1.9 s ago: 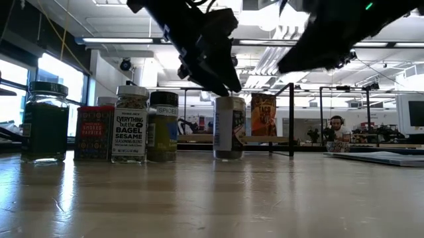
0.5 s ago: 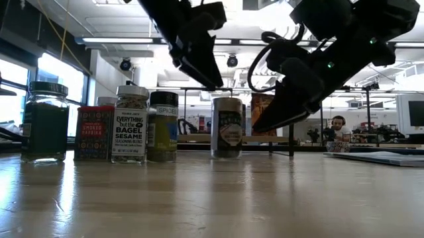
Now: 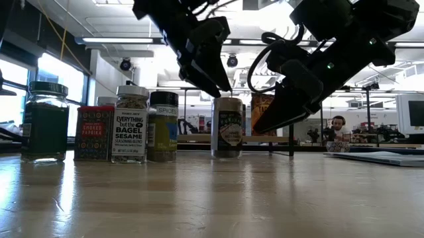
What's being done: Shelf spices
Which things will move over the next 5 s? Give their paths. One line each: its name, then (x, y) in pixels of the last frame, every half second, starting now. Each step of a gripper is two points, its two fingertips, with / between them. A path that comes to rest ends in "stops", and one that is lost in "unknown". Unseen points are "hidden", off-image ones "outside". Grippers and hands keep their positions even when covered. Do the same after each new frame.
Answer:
spice jar with tan lid: (227, 128) (227, 128) (230, 128) (230, 128) (229, 128) (227, 128) (224, 129) (222, 129) (216, 128) (215, 128) (211, 129)
robot's left gripper: (221, 96)/(229, 88) (223, 84)/(230, 79) (228, 105)/(237, 99) (234, 93)/(242, 86) (211, 87)/(219, 84) (216, 113)/(227, 109) (229, 105)/(239, 99) (222, 108)/(228, 108) (208, 93)/(214, 93) (198, 101)/(206, 101) (198, 111)/(204, 112)
robot's right gripper: (255, 130)/(257, 132) (255, 130)/(257, 131) (255, 130)/(257, 131) (254, 128)/(257, 129) (253, 120)/(255, 122) (247, 114)/(250, 117) (246, 103)/(245, 110) (250, 102)/(249, 111) (250, 89)/(250, 97) (247, 99)/(248, 106) (230, 109)/(232, 115)

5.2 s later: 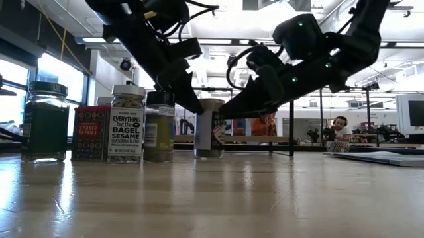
spice jar with tan lid: (209, 129) (236, 129) (238, 129) (241, 130) (241, 130) (242, 130) (235, 129) (228, 127) (227, 126) (233, 127) (229, 126)
robot's left gripper: (198, 112)/(204, 113) (197, 110)/(203, 114) (201, 106)/(205, 108) (218, 106)/(225, 106) (213, 107)/(221, 109) (223, 108)/(231, 108) (216, 109)/(226, 111) (212, 111)/(220, 114) (206, 96)/(210, 95) (213, 112)/(218, 115) (208, 106)/(215, 110)
robot's right gripper: (219, 111)/(221, 116) (229, 110)/(224, 118) (251, 107)/(252, 111) (251, 113)/(256, 114) (261, 113)/(259, 114) (250, 120)/(252, 118) (252, 115)/(252, 117) (255, 109)/(254, 111) (248, 115)/(248, 117) (235, 118)/(235, 121) (244, 125)/(245, 126)

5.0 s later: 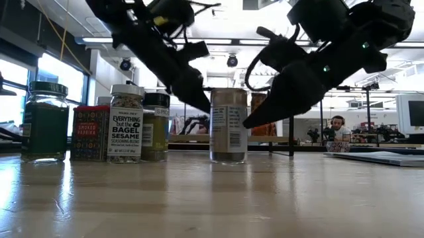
spice jar with tan lid: (229, 126) (227, 126) (233, 125) (227, 134) (219, 142) (225, 143) (227, 143) (227, 143) (227, 143) (222, 113) (216, 76)
robot's left gripper: (208, 106)/(215, 110) (204, 106)/(204, 101) (216, 110)/(224, 109) (213, 111)/(221, 113) (214, 112)/(221, 113) (205, 128)/(211, 123) (211, 124)/(216, 115) (228, 93)/(240, 84) (231, 134)/(243, 138) (227, 158)/(236, 162) (231, 89)/(241, 90)
robot's right gripper: (244, 125)/(245, 126) (243, 123)/(242, 124) (242, 124)/(244, 125) (253, 133)/(253, 132) (254, 118)/(257, 118) (247, 109)/(251, 116) (255, 108)/(245, 104) (290, 131)/(286, 126) (301, 128)/(301, 123) (303, 123)/(302, 118) (301, 122)/(301, 117)

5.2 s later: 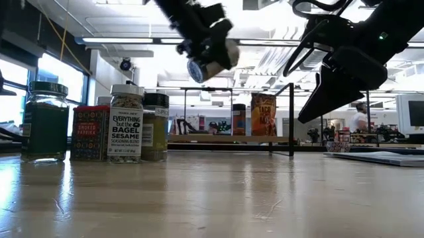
spice jar with tan lid: (213, 61) (197, 87) (197, 114) (197, 117) (202, 104) (208, 88) (211, 79) stops
robot's left gripper: (217, 69)/(230, 68) (199, 90)/(212, 88) (199, 114)/(213, 115) (201, 119)/(215, 119) (205, 111)/(218, 111) (215, 85)/(228, 88) (216, 75)/(230, 79) stops
robot's right gripper: (300, 120)/(300, 116) (295, 119)/(296, 114) (294, 118)/(296, 114) (294, 118)/(296, 114) (288, 114)/(291, 112) (222, 54)/(232, 58) (231, 38)/(231, 50) (229, 44)/(233, 53) (223, 40)/(225, 41) (216, 31)/(224, 33) (222, 40)/(228, 44)

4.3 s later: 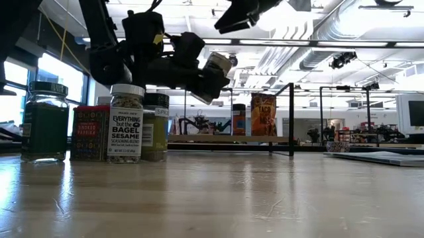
spice jar with tan lid: (211, 78) (211, 78) (211, 78) (211, 76) (209, 70) (207, 63) (204, 58) (195, 55) (196, 58) (208, 67) (215, 86)
robot's left gripper: (215, 75)/(230, 79) (215, 74)/(230, 79) (215, 74)/(230, 78) (216, 73)/(230, 78) (221, 67)/(235, 73) (219, 67)/(234, 74) (195, 59)/(210, 67) (186, 56)/(201, 61) (194, 65)/(210, 70) (181, 53)/(197, 58) (156, 48)/(171, 48)
robot's right gripper: (215, 28)/(219, 32) (221, 38)/(231, 42) (224, 41)/(229, 50) (219, 56)/(223, 65) (216, 56)/(219, 64) (216, 57)/(219, 63) (204, 45)/(208, 54) (190, 36)/(194, 46) (193, 41)/(198, 50) (203, 53)/(209, 60) (210, 80)/(215, 86)

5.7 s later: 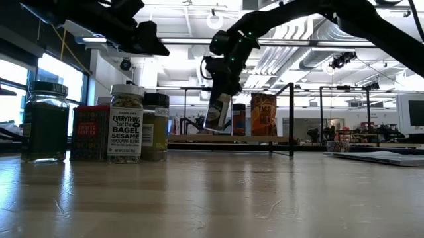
robot's left gripper: (155, 53)/(170, 53) (155, 52)/(171, 52) (155, 53)/(171, 52) (156, 52)/(172, 51) (156, 52)/(171, 51) (156, 52)/(171, 51) (156, 52)/(171, 51) (156, 52)/(171, 51) (158, 41)/(171, 39) (136, 26)/(139, 7) (60, 59)/(43, 38)
robot's right gripper: (212, 100)/(217, 105) (214, 105)/(219, 109) (211, 105)/(217, 108) (207, 95)/(212, 96) (213, 79)/(214, 81) (215, 95)/(215, 95) (217, 102)/(217, 102) (213, 95)/(213, 95) (227, 61)/(227, 61) (279, 63)/(279, 63) (299, 112)/(299, 112)

